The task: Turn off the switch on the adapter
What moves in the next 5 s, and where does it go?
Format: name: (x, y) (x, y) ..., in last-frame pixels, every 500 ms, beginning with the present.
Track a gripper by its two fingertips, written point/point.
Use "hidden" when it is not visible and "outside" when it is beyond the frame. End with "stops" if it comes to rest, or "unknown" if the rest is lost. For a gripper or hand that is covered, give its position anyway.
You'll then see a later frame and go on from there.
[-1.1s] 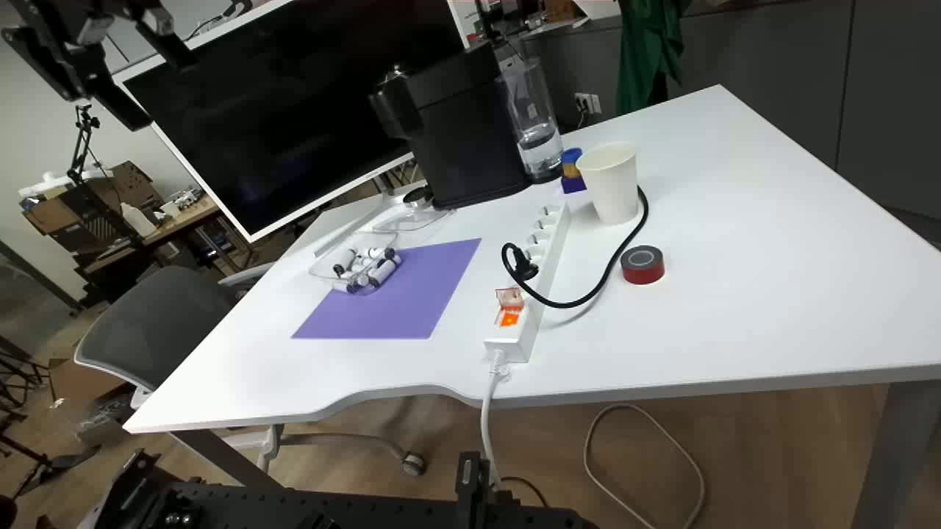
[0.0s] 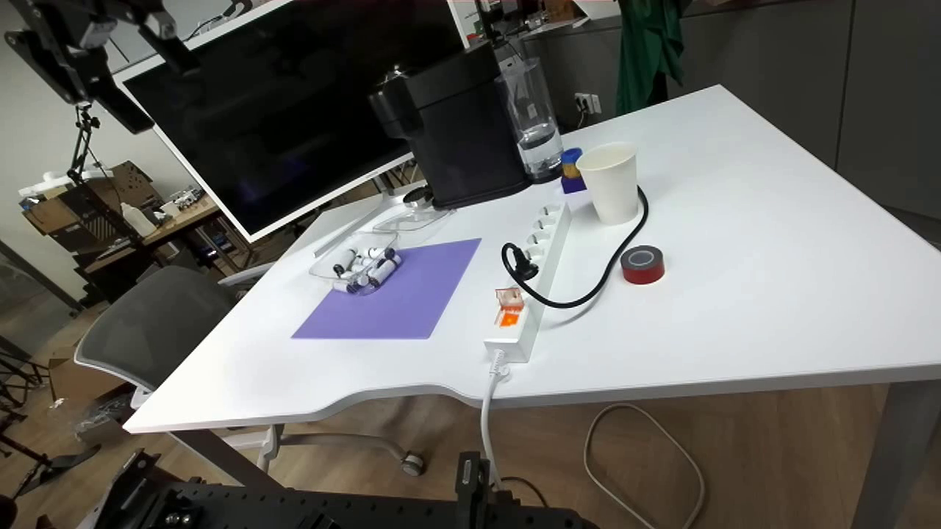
black robot gripper: (144, 128)/(193, 71) (197, 155)/(250, 108) (253, 180)/(310, 142) (334, 197)/(389, 167) (416, 262)/(458, 252) (447, 273)/(477, 266) (479, 285)/(495, 280) (499, 296)/(507, 292) (498, 305)/(505, 301) (500, 314)/(507, 310) (503, 320)/(510, 315)

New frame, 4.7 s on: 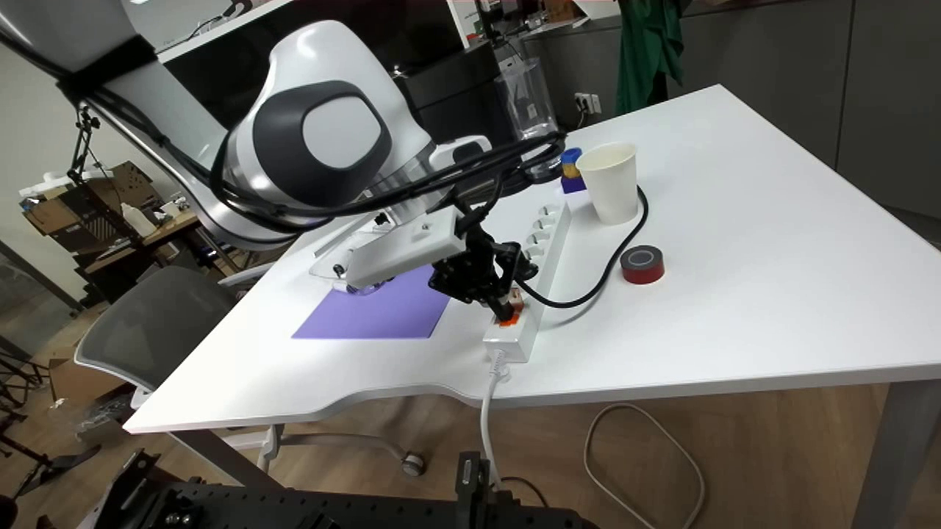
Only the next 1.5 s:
black robot gripper: (503, 319)/(510, 314) (503, 320)/(510, 316) (497, 317)/(504, 313) (478, 293)/(485, 287)

